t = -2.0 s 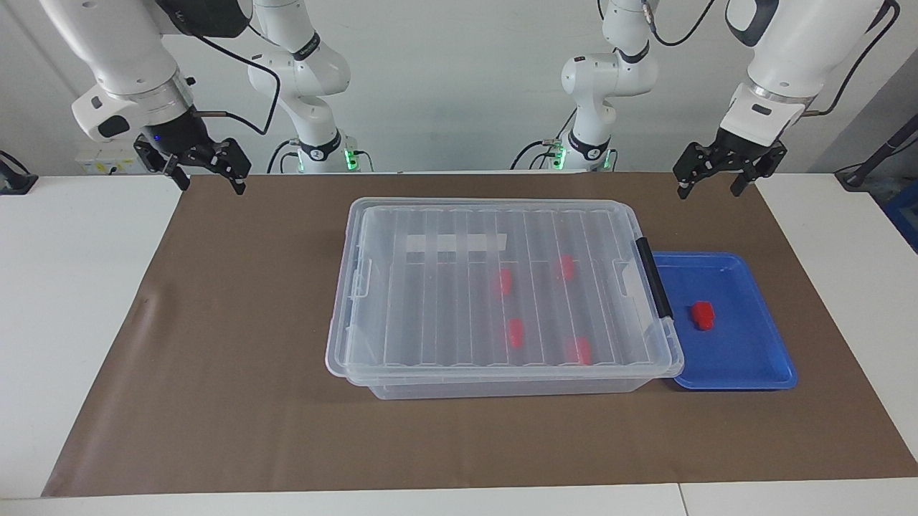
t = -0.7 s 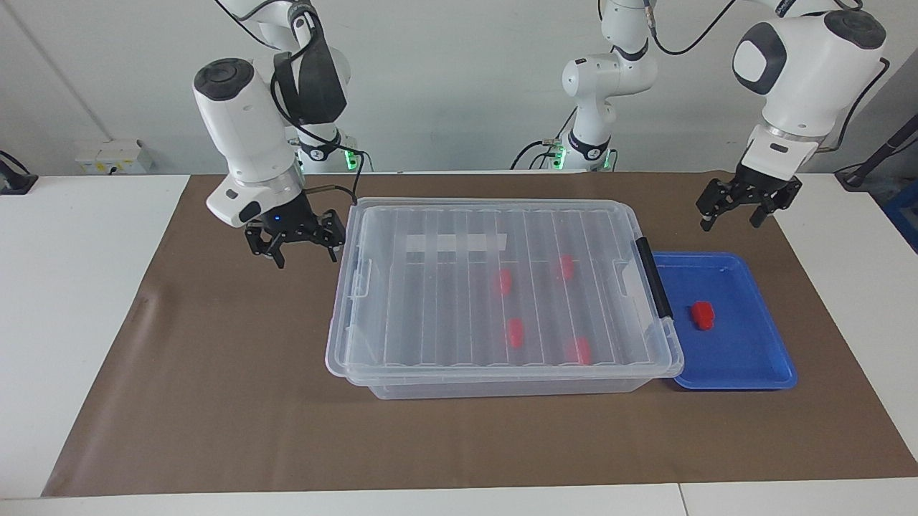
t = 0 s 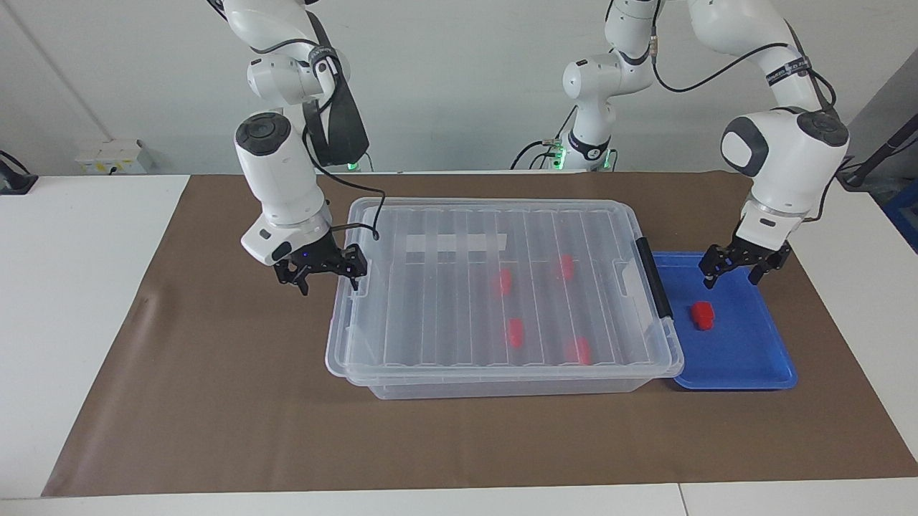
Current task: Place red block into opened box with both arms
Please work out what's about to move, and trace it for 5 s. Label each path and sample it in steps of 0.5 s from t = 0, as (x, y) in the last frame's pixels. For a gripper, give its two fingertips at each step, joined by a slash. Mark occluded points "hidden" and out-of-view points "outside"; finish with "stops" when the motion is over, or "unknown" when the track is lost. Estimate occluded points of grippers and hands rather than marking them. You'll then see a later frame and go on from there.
clear plastic box lid: (499, 284) (491, 284) (471, 285) (454, 285) (438, 285) (422, 285) (408, 285) (394, 284) stops
red block: (703, 315) (703, 315) (703, 315) (705, 316) (712, 315) (719, 293) (687, 279) (635, 293) (610, 302) (595, 311) (589, 317)
robot's left gripper: (712, 286)/(753, 282) (697, 312)/(735, 308) (691, 312)/(727, 308) (696, 316)/(717, 314) (703, 317)/(716, 315) (722, 288)/(737, 285) (669, 274)/(681, 268) (627, 294)/(640, 288) (598, 305)/(611, 300) (586, 314)/(599, 310) (583, 320)/(595, 316)
robot's right gripper: (307, 291)/(353, 287) (294, 292)/(341, 292) (274, 293)/(322, 295) (256, 293)/(303, 297) (239, 293)/(288, 297) (222, 290)/(271, 295) (208, 288)/(259, 293) (194, 286)/(245, 291) (188, 285)/(240, 290) (184, 255)/(237, 262) (182, 203)/(234, 208)

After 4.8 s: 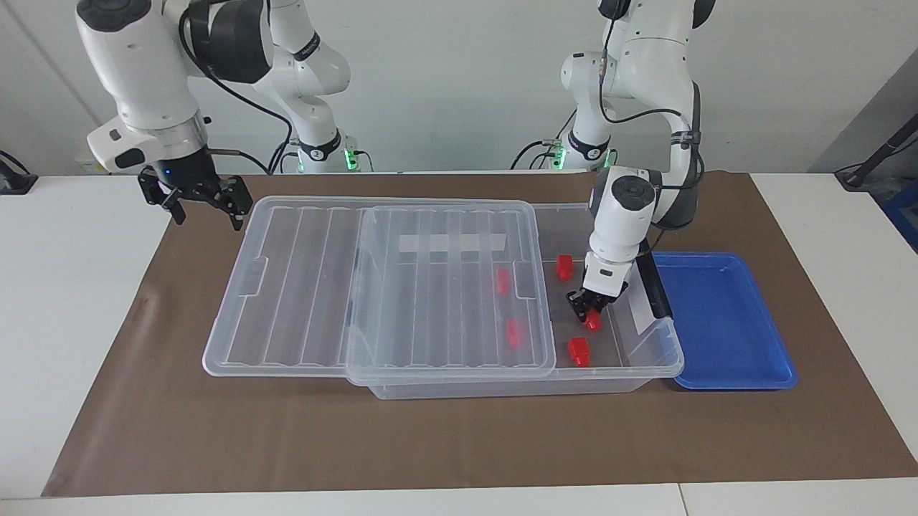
robot's left gripper: (583, 320)/(595, 315) (577, 321)/(604, 311) (598, 297)/(634, 282) (623, 254)/(661, 236) (692, 205)/(736, 194) (703, 200)/(751, 193) (706, 198)/(756, 194) (697, 196)/(747, 193) (700, 191)/(751, 188) (691, 189)/(740, 188) (690, 189)/(740, 189)
robot's right gripper: (183, 220)/(237, 226) (174, 176)/(224, 181) (177, 186)/(227, 192) (179, 187)/(229, 193) (179, 187)/(229, 193) (182, 188)/(233, 193) (182, 188)/(233, 193) (182, 188)/(233, 193) (182, 188)/(233, 193) (182, 188)/(233, 194) (163, 218)/(185, 218)

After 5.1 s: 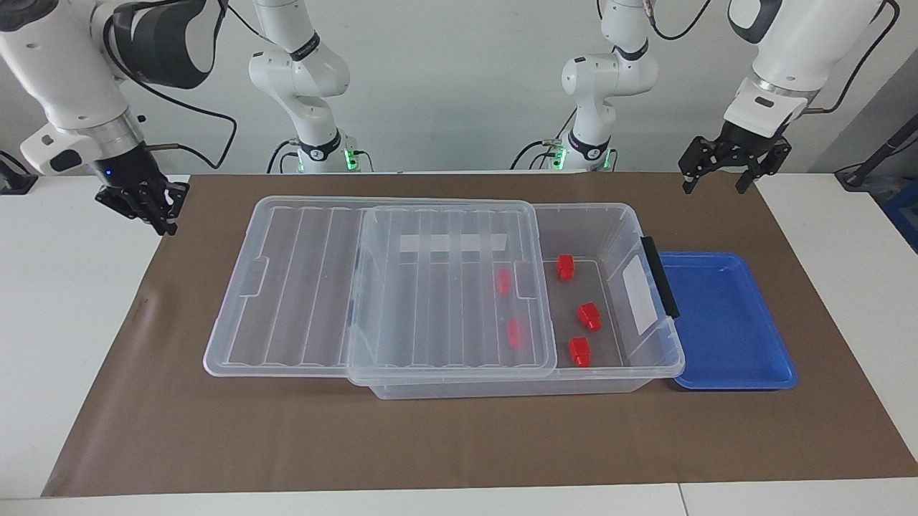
clear plastic box lid: (387, 284) (387, 284) (387, 284) (404, 284) (433, 284) (466, 284) (485, 284) (495, 284) stops
robot's right gripper: (162, 229)/(175, 229) (184, 287)/(184, 287) (213, 298)/(213, 298) (237, 299)/(237, 299) (267, 300)/(267, 300) (302, 297)/(302, 297) (321, 294)/(322, 294) (330, 292)/(331, 292) (340, 290)/(341, 290) (313, 294)/(320, 292) (218, 256)/(266, 253)

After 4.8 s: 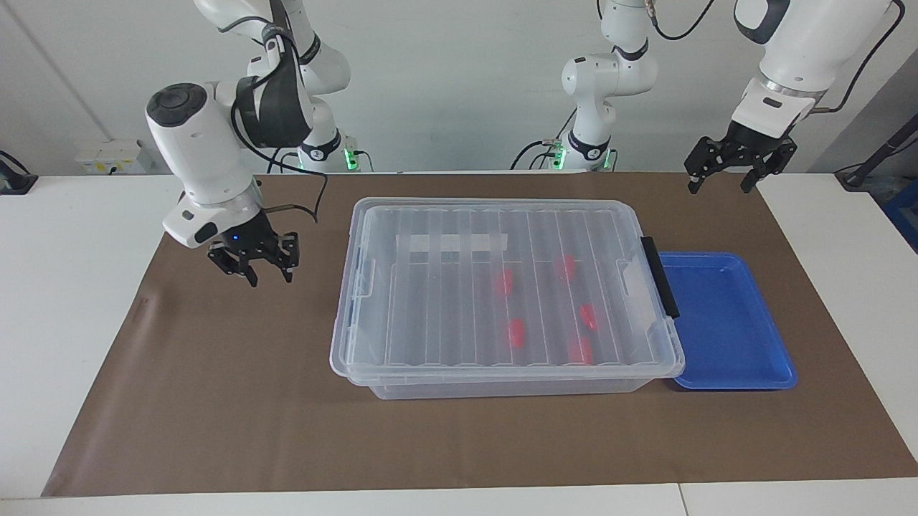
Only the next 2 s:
robot's right gripper: (258, 283)/(288, 279) (199, 226)/(252, 226) (193, 185)/(243, 190) (203, 187)/(255, 191) (199, 188)/(251, 192)

